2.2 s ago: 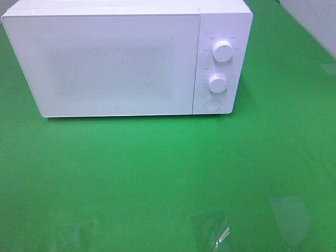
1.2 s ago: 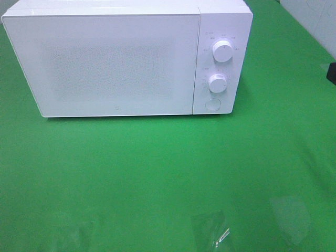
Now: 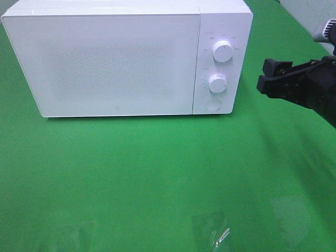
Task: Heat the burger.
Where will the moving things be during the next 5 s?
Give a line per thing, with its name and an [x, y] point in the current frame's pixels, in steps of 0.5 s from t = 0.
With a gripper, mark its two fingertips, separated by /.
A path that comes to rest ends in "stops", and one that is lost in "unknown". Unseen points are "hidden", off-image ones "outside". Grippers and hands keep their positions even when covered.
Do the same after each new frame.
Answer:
right gripper: [264, 70]/[266, 60] [230, 87]/[232, 77] [208, 106]/[210, 97] [210, 98]/[218, 87] [224, 102]/[227, 94] [223, 115]/[224, 109] [222, 116]/[223, 110] [218, 112]/[218, 106] [214, 108]/[215, 103] stops

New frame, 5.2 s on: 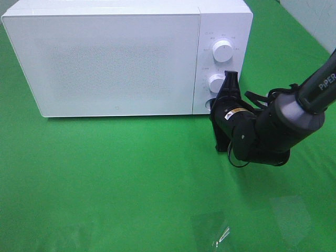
white microwave door: [105, 65] [102, 77] [97, 89] [85, 98] [74, 108] [64, 115] stops
right gripper: [212, 107]/[213, 103] [211, 106]/[212, 102] [210, 106]/[211, 103] [209, 111]/[210, 107] [207, 116]/[208, 111] [202, 115]/[204, 110] [187, 105]/[190, 94] [194, 135]/[194, 121] [219, 126]/[225, 111] [233, 106]/[238, 91] [240, 109]/[242, 84]

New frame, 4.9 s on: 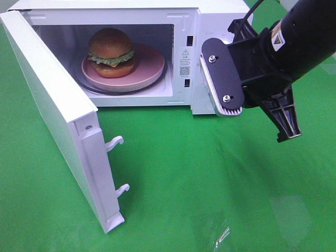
burger with lettuce: [111, 53] [111, 53] [111, 53] [111, 53] [111, 53] [111, 53] [111, 53] [111, 53] [112, 53] [116, 55] [116, 58]
pink plate: [123, 67] [123, 67] [123, 67] [123, 67] [123, 67] [123, 67] [123, 67] [123, 67] [124, 68] [128, 70] [129, 72]
right gripper: [243, 105]/[244, 84] [229, 125]/[234, 84] [217, 123]/[220, 81] [195, 113]/[197, 77] [173, 102]/[174, 74] [151, 102]/[153, 71] [141, 102]/[144, 71] [134, 105]/[138, 71] [132, 100]/[137, 74] [137, 88]/[138, 79] [141, 88]/[142, 80]

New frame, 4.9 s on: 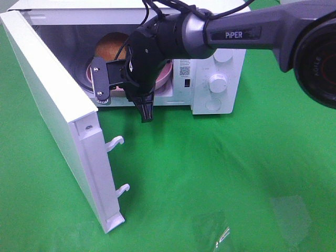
burger with lettuce: [117, 58] [113, 61] [110, 63] [114, 73] [133, 83] [158, 88] [195, 96] [249, 110] hidden hidden hidden
pink plate: [130, 71] [128, 74] [127, 77] [132, 86] [152, 97] [177, 107] [212, 118] [266, 133] hidden hidden hidden
right gripper: [141, 88]/[141, 80] [143, 89]/[144, 81] [146, 90]/[147, 82] [156, 99]/[158, 91] [177, 110]/[178, 102] [208, 121]/[209, 113] [253, 135]/[254, 127] [304, 150]/[305, 142] [319, 159]/[320, 151] [326, 165]/[327, 157] [329, 172]/[330, 163]

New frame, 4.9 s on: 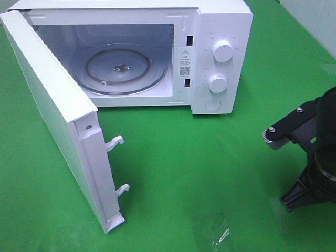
right gripper: [331, 171]/[332, 163] [322, 175]/[323, 166] [324, 172]/[326, 161] [317, 179]/[322, 158] [302, 167]/[310, 145] [285, 149]/[296, 128] outside outside outside outside outside

